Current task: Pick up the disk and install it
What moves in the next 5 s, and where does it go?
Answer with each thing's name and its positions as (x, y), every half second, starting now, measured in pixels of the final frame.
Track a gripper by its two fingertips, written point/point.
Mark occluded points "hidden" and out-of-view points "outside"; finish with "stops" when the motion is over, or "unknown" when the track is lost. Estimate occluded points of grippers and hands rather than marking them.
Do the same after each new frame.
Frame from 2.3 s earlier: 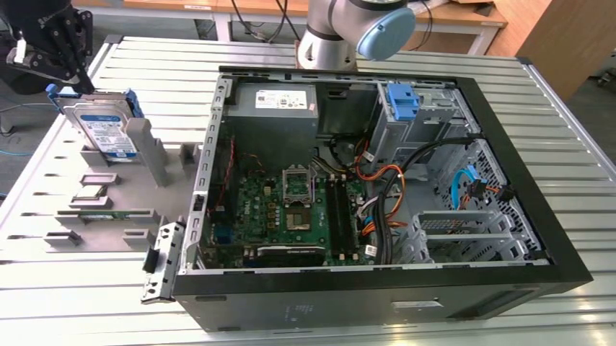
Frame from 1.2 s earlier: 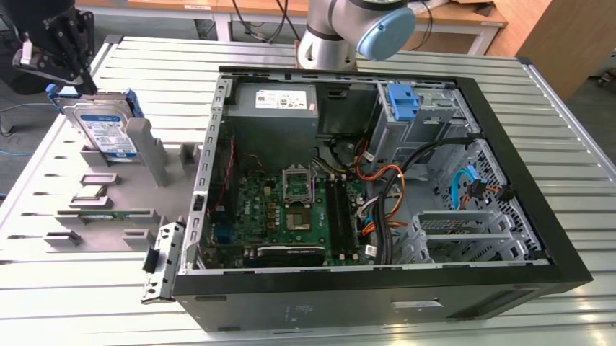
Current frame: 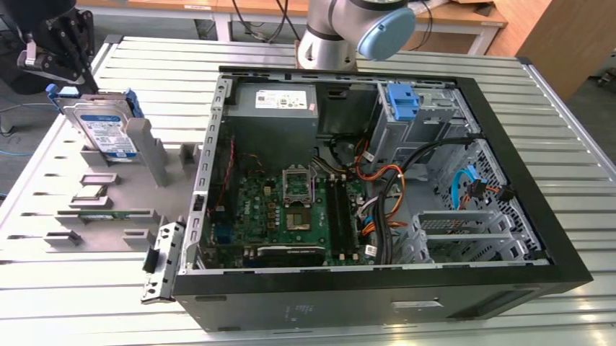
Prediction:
gripper: (90, 92)/(89, 92) (90, 92)/(89, 92) (90, 91)/(89, 93) (93, 86)/(85, 98) (95, 81)/(82, 101) (96, 80)/(81, 102) (95, 80)/(82, 103) (95, 82)/(83, 105) (97, 86)/(86, 109) (99, 90)/(88, 112) (101, 93)/(91, 116)

